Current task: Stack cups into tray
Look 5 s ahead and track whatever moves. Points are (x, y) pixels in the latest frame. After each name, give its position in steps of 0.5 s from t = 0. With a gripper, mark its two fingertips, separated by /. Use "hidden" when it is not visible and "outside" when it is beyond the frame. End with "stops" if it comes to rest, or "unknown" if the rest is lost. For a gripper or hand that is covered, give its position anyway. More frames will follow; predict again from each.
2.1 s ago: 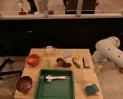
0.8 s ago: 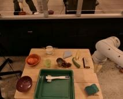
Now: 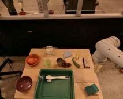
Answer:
robot's right gripper: (95, 72)/(92, 58) (90, 70)/(87, 57) (80, 65)/(80, 54) (78, 65)/(79, 54) (78, 65)/(78, 54) (74, 64)/(74, 53) (70, 63)/(70, 51) (67, 62)/(66, 51) (67, 62)/(66, 51) (64, 60)/(64, 49) (62, 60)/(63, 49)

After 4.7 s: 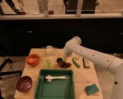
metal cup: (60, 62) (60, 62) (60, 62) (60, 62) (60, 62) (60, 62) (60, 62) (59, 61) (56, 59) (53, 58) (52, 57)
robot's right gripper: (64, 60)/(64, 49) (62, 60)/(62, 49) (61, 60)/(60, 49) (60, 60)/(60, 52) (60, 61)/(60, 53) (59, 62)/(59, 55) (59, 59)/(59, 58) (58, 58)/(58, 57) (55, 56)/(55, 55) (52, 55)/(52, 55) (51, 54)/(50, 53)

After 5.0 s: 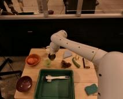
metal cup: (52, 57) (50, 57) (49, 59) (48, 61) (48, 62) (48, 62) (48, 62) stops
robot's right gripper: (51, 54)/(50, 53) (48, 55)/(48, 54) (46, 56)/(45, 55) (46, 58)/(46, 58) (47, 60)/(46, 58) (48, 63)/(44, 55) (49, 64)/(44, 54) (49, 64)/(44, 54) (49, 63)/(44, 53) (49, 62)/(45, 52) (50, 61)/(46, 51)

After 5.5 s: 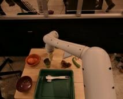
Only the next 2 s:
robot's right gripper: (50, 60)/(46, 50) (49, 59)/(46, 52) (49, 60)/(45, 53) (47, 61)/(44, 54) (46, 64)/(43, 57)

